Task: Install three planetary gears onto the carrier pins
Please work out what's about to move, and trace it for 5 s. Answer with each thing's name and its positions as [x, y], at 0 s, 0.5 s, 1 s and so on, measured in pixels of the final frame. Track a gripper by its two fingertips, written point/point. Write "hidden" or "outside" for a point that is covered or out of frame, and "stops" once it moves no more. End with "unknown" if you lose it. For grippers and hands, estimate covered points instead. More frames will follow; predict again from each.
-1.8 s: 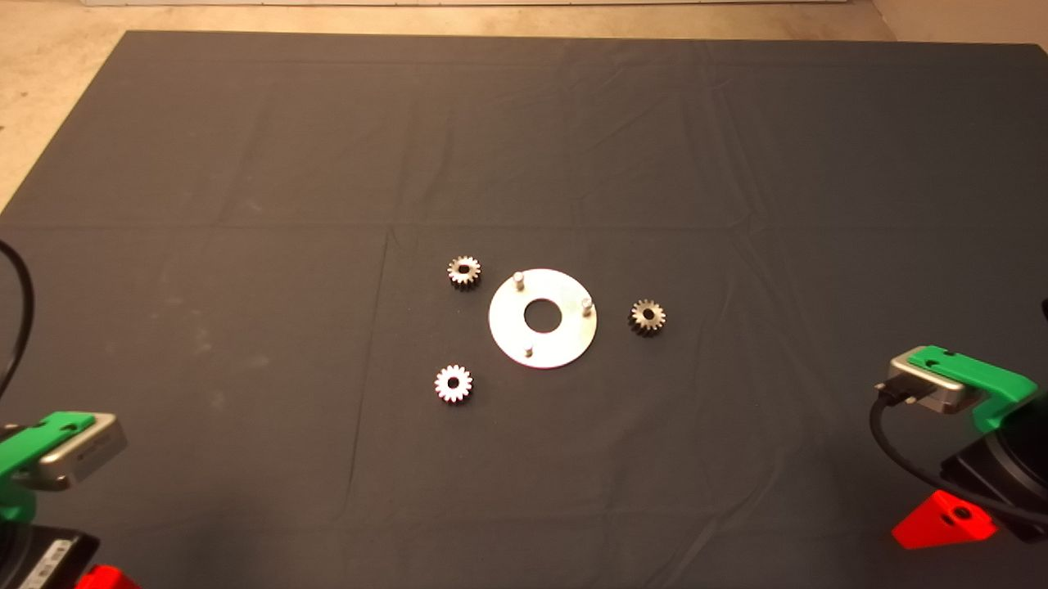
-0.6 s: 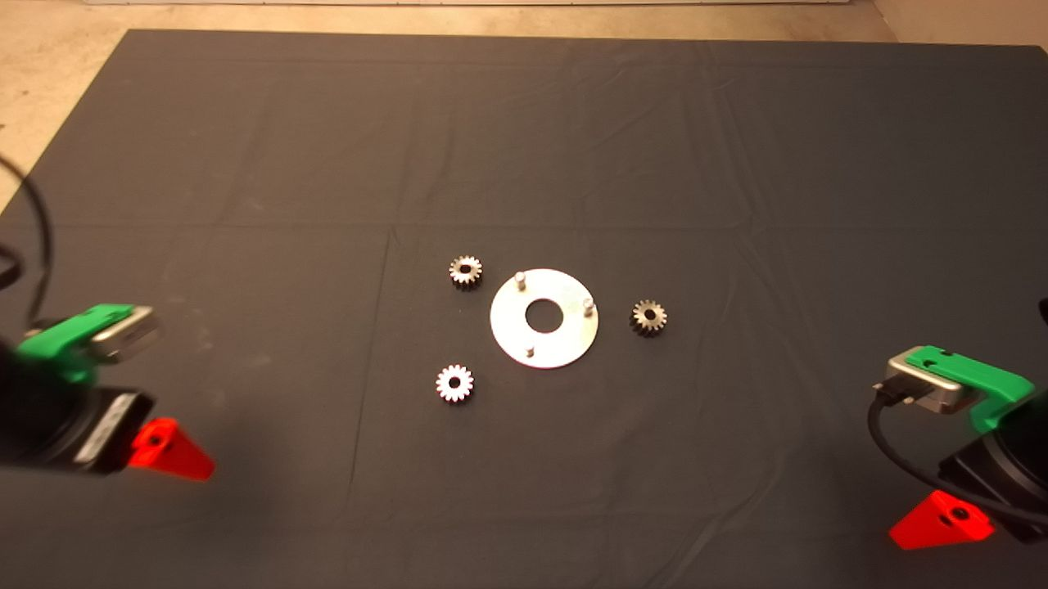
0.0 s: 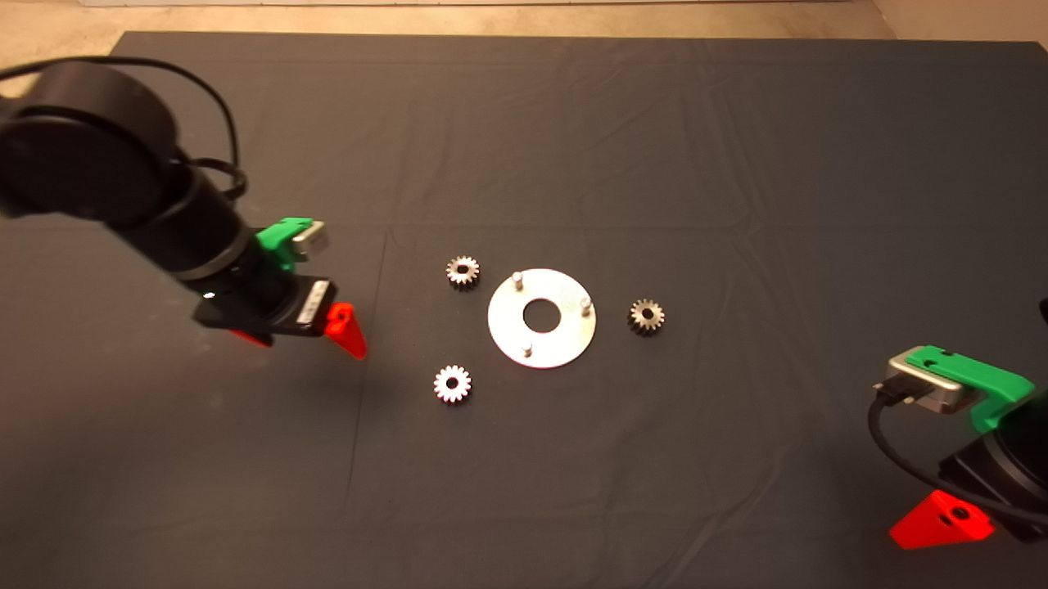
robot's left gripper: [268, 350]/[351, 353] [377, 318]/[450, 322] [403, 288]/[475, 294] [405, 281]/[473, 283] [406, 286]/[474, 288] [417, 279]/[484, 284] [418, 275]/[483, 280] [422, 272]/[480, 278] [423, 270]/[479, 275] [434, 265]/[482, 270] [434, 263]/[478, 269]

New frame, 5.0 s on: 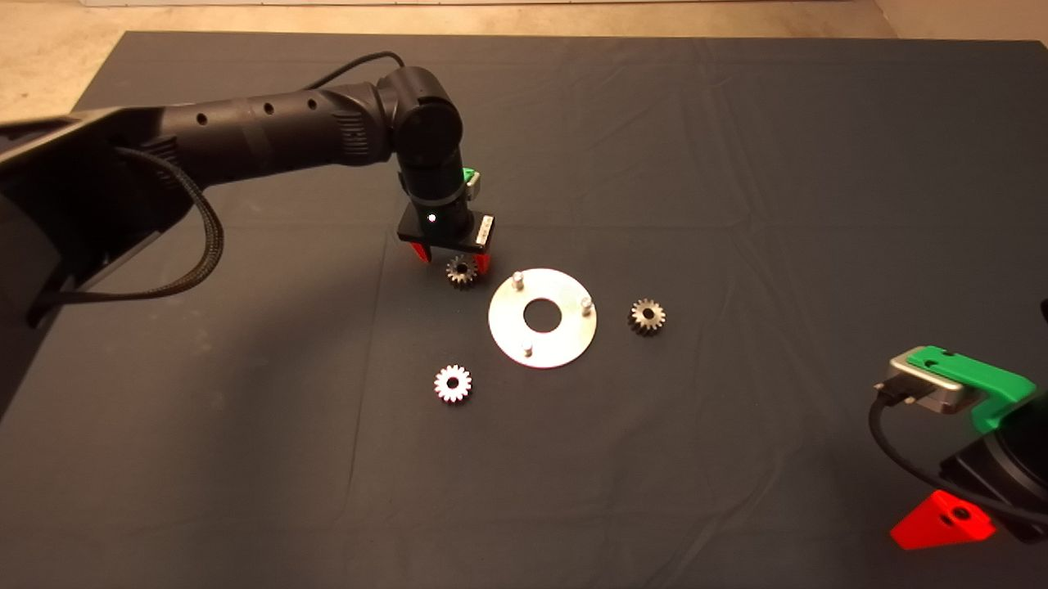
robot's left gripper: [434, 263]/[478, 269] [437, 264]/[474, 269] [437, 266]/[475, 270] [438, 271]/[477, 274] [443, 275]/[478, 276] [444, 277]/[475, 278] [448, 277]/[472, 278] [448, 279]/[472, 280] [445, 277]/[470, 280] [463, 267]/[488, 271] [476, 267]/[501, 272]

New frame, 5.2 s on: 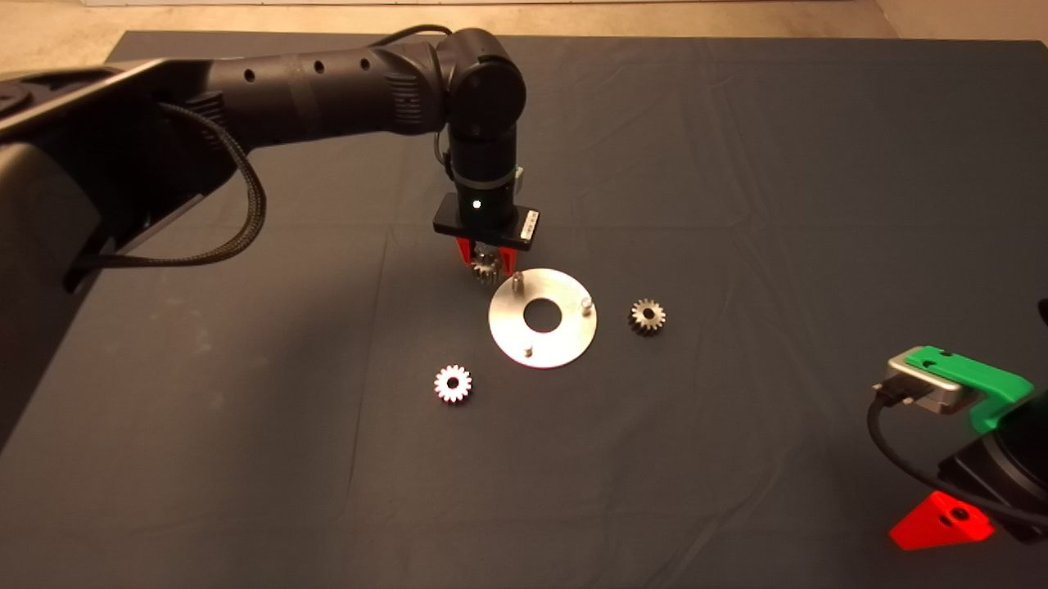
small metal gear: [486, 267] [500, 267] [508, 267] [508, 265] [513, 269] [516, 271] [516, 274] stops
robot's left gripper: [480, 268]/[505, 272] [497, 269]/[522, 272] [501, 267]/[526, 270] [501, 266]/[526, 268] [507, 269]/[533, 271] [510, 269]/[535, 271] [511, 269]/[536, 271] [510, 279]/[535, 280] [510, 278]/[535, 279] [507, 275]/[538, 276] [483, 255]/[524, 259]

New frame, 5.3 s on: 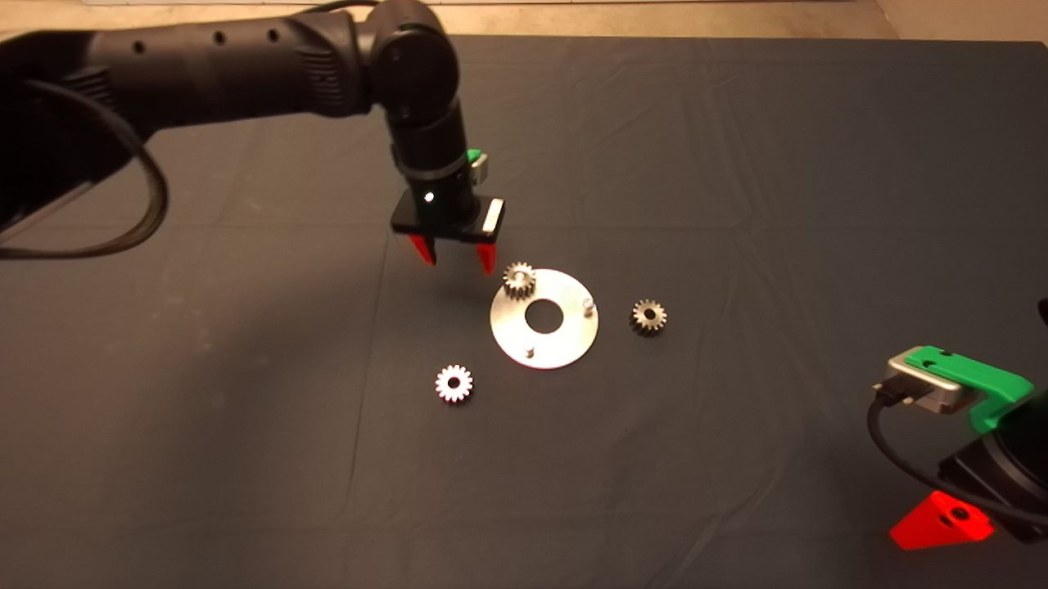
robot's left gripper: [439, 270]/[486, 273] [360, 344]/[426, 345] [362, 357]/[429, 359] [380, 369]/[445, 376] [395, 387]/[469, 396] [417, 367]/[490, 377] [418, 382]/[493, 391] [418, 382]/[493, 392] [419, 392]/[493, 404] [428, 390]/[495, 400] [430, 383]/[492, 392]
robot's right gripper: [907, 541]/[980, 494] [868, 544]/[927, 481] [867, 537]/[927, 476] stops

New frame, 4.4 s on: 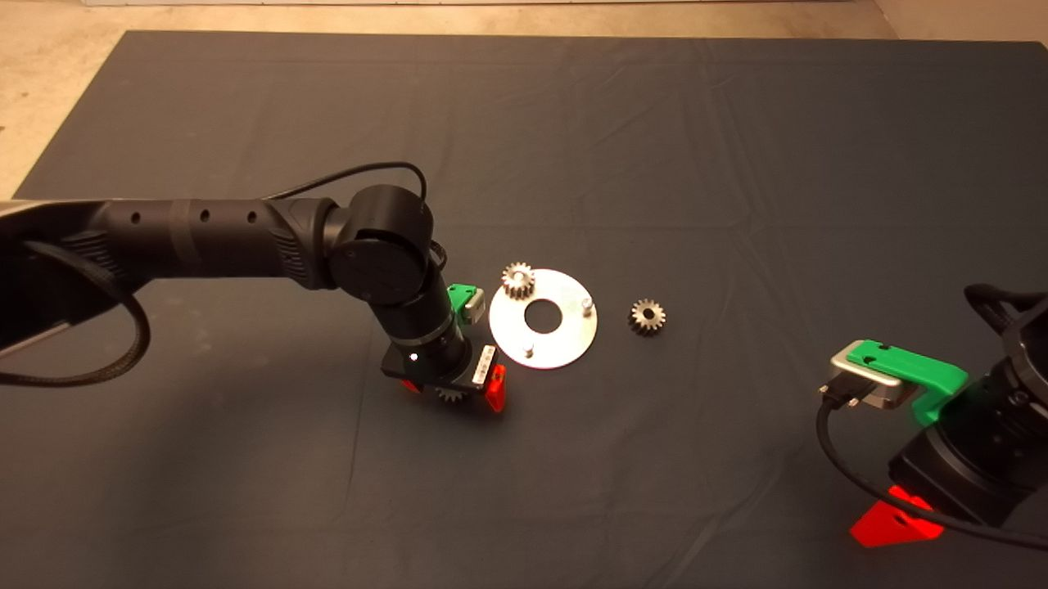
robot's left gripper: [427, 393]/[494, 403] [429, 382]/[492, 391] [434, 384]/[488, 392] [436, 384]/[487, 391] [438, 384]/[485, 391] [440, 385]/[482, 391] [441, 391]/[479, 396] stops

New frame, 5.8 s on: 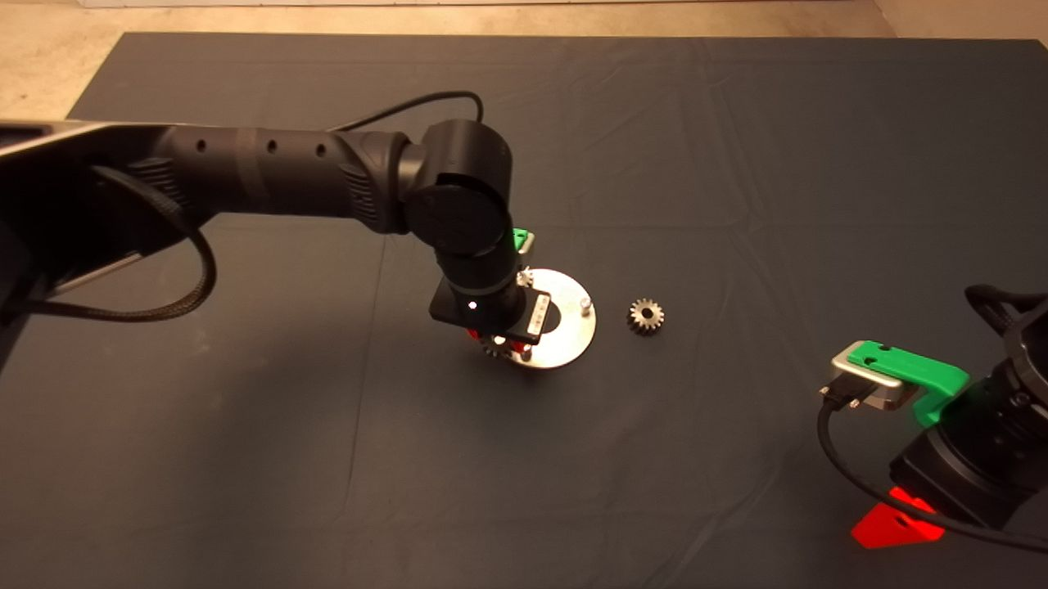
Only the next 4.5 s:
small metal gear: [498, 344] [515, 342] [519, 342] [520, 342] [534, 347] [533, 345] [532, 344] [529, 342] stops
robot's left gripper: [486, 341]/[513, 346] [501, 338]/[527, 344] [510, 336]/[536, 342] [511, 338]/[537, 344] [524, 343]/[550, 349] [523, 338]/[549, 345] [523, 338]/[549, 344] [521, 338]/[547, 344] stops

